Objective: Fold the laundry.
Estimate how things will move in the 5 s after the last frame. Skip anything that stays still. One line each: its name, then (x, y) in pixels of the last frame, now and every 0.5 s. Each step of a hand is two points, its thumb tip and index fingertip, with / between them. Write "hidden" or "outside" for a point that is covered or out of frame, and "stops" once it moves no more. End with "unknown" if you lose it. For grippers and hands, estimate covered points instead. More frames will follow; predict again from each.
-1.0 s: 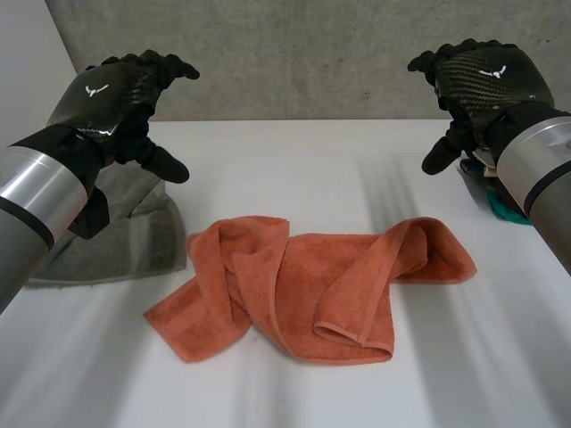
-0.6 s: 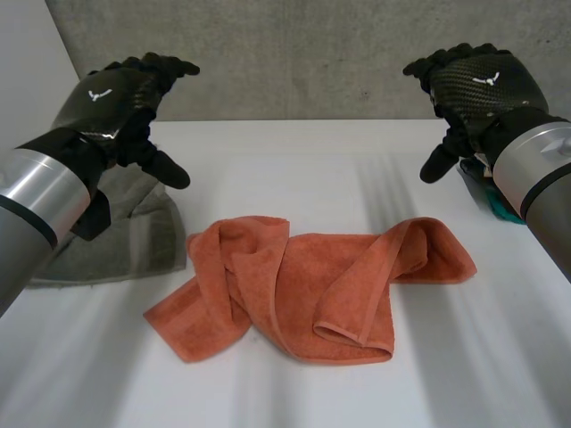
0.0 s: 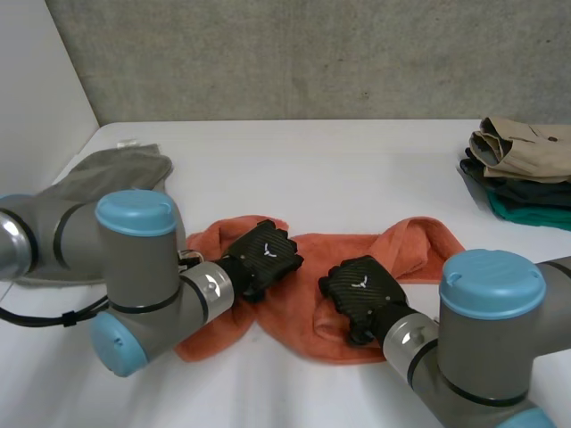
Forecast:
orange towel: (305, 287) (319, 223) (333, 160) (327, 160) (301, 230) (301, 231) (316, 222) (344, 206) (341, 209) (317, 229) (309, 247)
left robot hand: (272, 289)/(300, 262) (239, 216)/(258, 189) (206, 143)/(217, 115) (190, 176)/(207, 128) (203, 300)/(238, 227) (225, 256)/(250, 220) (170, 203)/(184, 181) (110, 157)/(118, 135) (135, 158)/(146, 135) (110, 235)/(126, 209) (97, 263)/(114, 238)
right robot hand: (352, 333)/(324, 291) (396, 232)/(376, 193) (441, 130)/(428, 95) (460, 128)/(449, 95) (447, 234)/(429, 202) (448, 238)/(428, 205) (499, 210)/(483, 181) (557, 155)/(545, 129) (534, 156)/(515, 128) (528, 214)/(503, 186) (532, 237)/(504, 212)

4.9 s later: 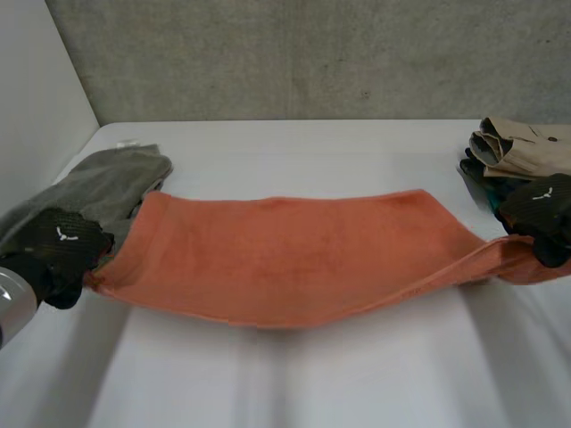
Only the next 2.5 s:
orange towel: (302, 255) (331, 190) (331, 72) (323, 179) (317, 122) (314, 22)
left robot hand: (85, 284)/(103, 259) (130, 172)/(142, 149) (107, 82)/(107, 55) (77, 151)/(82, 126) outside outside
right robot hand: (541, 255)/(509, 230) (504, 160)/(487, 132) (503, 75)/(492, 42) (544, 145)/(523, 116) outside outside

